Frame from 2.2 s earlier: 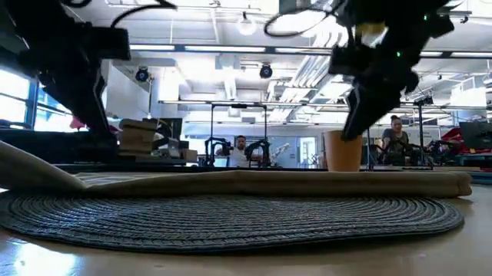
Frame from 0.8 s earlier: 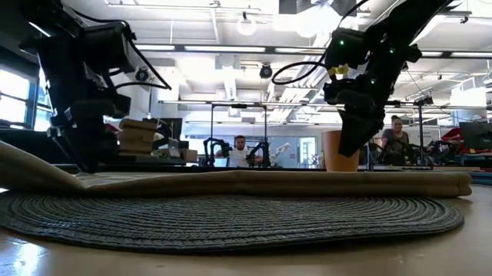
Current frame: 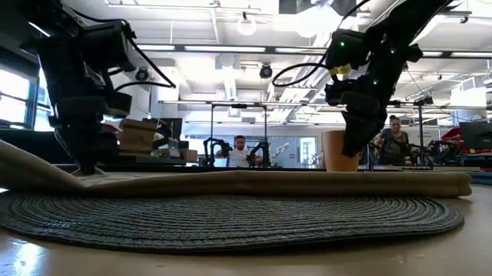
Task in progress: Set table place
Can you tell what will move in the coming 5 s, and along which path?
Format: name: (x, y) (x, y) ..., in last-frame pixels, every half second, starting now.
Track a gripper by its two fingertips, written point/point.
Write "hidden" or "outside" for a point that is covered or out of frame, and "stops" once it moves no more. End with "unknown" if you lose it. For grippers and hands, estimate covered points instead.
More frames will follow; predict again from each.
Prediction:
beige cloth napkin: (223, 182) (219, 181) (218, 180) (218, 180) (218, 180) (234, 180) (257, 179) (266, 180) (283, 180) (284, 180) (289, 179)
round grey woven placemat: (228, 217) (225, 217) (222, 216) (217, 215) (212, 214) (237, 210) (271, 205) (285, 205) (309, 206) (310, 206) (320, 209)
left gripper: (91, 173)/(86, 173) (105, 161)/(100, 161) (107, 158)/(102, 158) (102, 161)/(95, 160) (96, 164)/(89, 163) (96, 160)/(89, 159) (103, 153)/(96, 153) (77, 164)/(70, 164) (35, 173)/(28, 173) (131, 159)/(124, 159) (102, 173)/(93, 173)
right gripper: (342, 154)/(351, 158) (352, 168)/(362, 170) (351, 174)/(363, 175) (343, 174)/(356, 175) (335, 174)/(349, 175) (336, 168)/(350, 170) (349, 162)/(360, 164) (392, 169)/(402, 170) (418, 173)/(434, 173) (370, 163)/(377, 164) (402, 172)/(415, 172)

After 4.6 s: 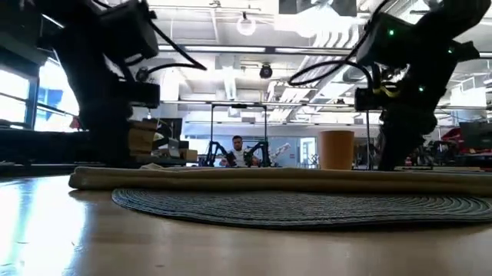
beige cloth napkin: (284, 180) (291, 179) (289, 181) (275, 181) (266, 181) (266, 181) (273, 182) (283, 183) stops
round grey woven placemat: (310, 206) (323, 210) (317, 211) (296, 209) (284, 209) (286, 209) (297, 211) (311, 213) stops
left gripper: (121, 170)/(112, 170) (98, 173)/(88, 173) (163, 151)/(156, 151) (142, 164)/(133, 164) (134, 154)/(126, 154) (103, 164)/(90, 164) (94, 160)/(81, 161) (114, 130)/(97, 128) (90, 143)/(55, 137) (82, 177)/(51, 186) (79, 187)/(57, 195)
right gripper: (379, 172)/(388, 172) (408, 172)/(421, 172) (356, 163)/(361, 164) (385, 169)/(398, 170) (393, 163)/(422, 166) (427, 168)/(461, 179) (451, 169)/(486, 179) (440, 152)/(483, 150) (452, 150)/(490, 151) (458, 173)/(490, 185) (474, 182)/(490, 192)

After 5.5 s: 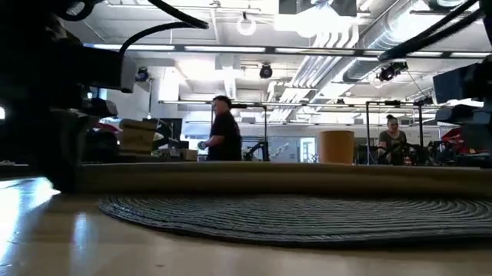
beige cloth napkin: (288, 179) (258, 148) (265, 150) (263, 160) (259, 166) (259, 170) (259, 179) (259, 181) (268, 182) (263, 181) (263, 181)
round grey woven placemat: (319, 216) (277, 234) (277, 234) (277, 234) (277, 234) (277, 234) (277, 234) (277, 234) (274, 232) (269, 232) (269, 232)
left gripper: (78, 190)/(67, 192) (31, 126)/(17, 129) (57, 118)/(47, 119) (75, 131)/(67, 132) (83, 142)/(75, 144) (96, 138)/(89, 140) (116, 131)/(108, 133) (120, 175)/(108, 175) (114, 177)/(101, 177) (163, 110)/(158, 113) (229, 143)/(223, 146)
right gripper: (490, 188)/(490, 192) (490, 130)/(490, 134) (479, 136)/(486, 139) (453, 154)/(462, 156) (432, 166)/(442, 167) (416, 161)/(425, 163) (396, 153)/(404, 154) (397, 174)/(414, 175) (409, 176)/(427, 176) (426, 135)/(433, 136) (442, 165)/(475, 169)

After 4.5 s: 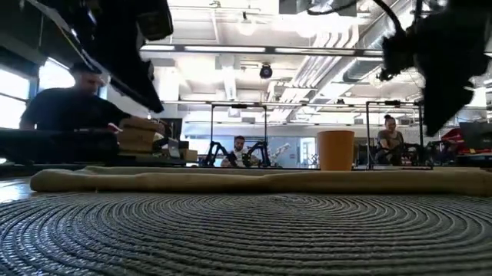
beige cloth napkin: (263, 181) (263, 181) (265, 181) (270, 181) (269, 178) (261, 171) (252, 164) (234, 161) (218, 157) (205, 157) (193, 158)
round grey woven placemat: (269, 232) (269, 232) (271, 231) (275, 231) (277, 231) stops
left gripper: (163, 110)/(158, 113) (229, 143)/(223, 146) (261, 162)/(254, 164) (271, 172)/(262, 173) (278, 179)/(268, 179) (281, 182)/(272, 182) (225, 133)/(220, 133) (193, 166)/(185, 166) (172, 150)/(167, 150) (153, 132)/(148, 133) (134, 118)/(129, 119)
right gripper: (426, 135)/(433, 136) (442, 165)/(475, 169) (449, 177)/(485, 183) (448, 179)/(472, 183) (426, 153)/(446, 155) (371, 84)/(400, 86) (325, 54)/(350, 64) (272, 53)/(294, 58) (229, 56)/(251, 60) (198, 72)/(220, 74) (170, 92)/(191, 92)

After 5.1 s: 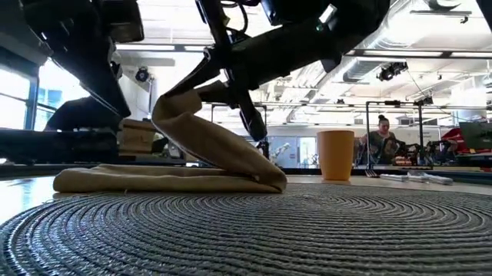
beige cloth napkin: (191, 159) (183, 164) (167, 172) (169, 176) (166, 178) (159, 175) (166, 173) (173, 173) (173, 176) (180, 177) (192, 177)
round grey woven placemat: (281, 231) (281, 231) (281, 231) (281, 231) (278, 231) (276, 231) (281, 231) (284, 231) (286, 231) (303, 230) (331, 229)
left gripper: (131, 115)/(125, 117) (132, 115)/(126, 116) (130, 120)/(123, 122) (117, 153)/(105, 155) (125, 159)/(113, 160) (132, 148)/(124, 149) (116, 164)/(106, 164) (139, 159)/(130, 159) (128, 172)/(120, 173) (148, 154)/(140, 156) (201, 104)/(196, 107)
right gripper: (164, 96)/(185, 95) (163, 88)/(184, 99) (169, 79)/(183, 109) (224, 138)/(237, 150) (232, 148)/(245, 154) (214, 139)/(226, 147) (247, 182)/(257, 185) (227, 169)/(236, 173) (232, 174)/(241, 176) (286, 162)/(297, 164) (354, 129)/(366, 132)

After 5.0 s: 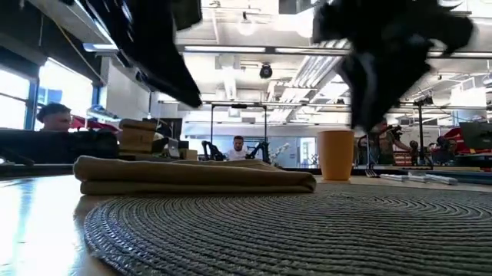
beige cloth napkin: (192, 177) (190, 176) (189, 176) (182, 175) (175, 174) (182, 174) (167, 173) (163, 173) (137, 176) (116, 179) (104, 178)
round grey woven placemat: (331, 229) (334, 229) (338, 229) (337, 222) (336, 214) (355, 214) (363, 218) (364, 219) (360, 220) (356, 221) (354, 221)
left gripper: (201, 104)/(196, 107) (217, 135)/(210, 136) (232, 165)/(225, 165) (231, 169)/(224, 169) (226, 168)/(219, 168) (188, 168)/(179, 168) (175, 145)/(169, 144) (118, 163)/(109, 163) (77, 148)/(70, 148) (145, 99)/(138, 100) (164, 134)/(154, 135)
right gripper: (354, 129)/(366, 132) (371, 150)/(381, 152) (388, 171)/(395, 173) (383, 181)/(391, 184) (373, 189)/(383, 194) (390, 192)/(400, 197) (405, 194)/(417, 199) (408, 195)/(421, 199) (406, 195)/(418, 200) (403, 195)/(416, 200) (402, 195)/(415, 200)

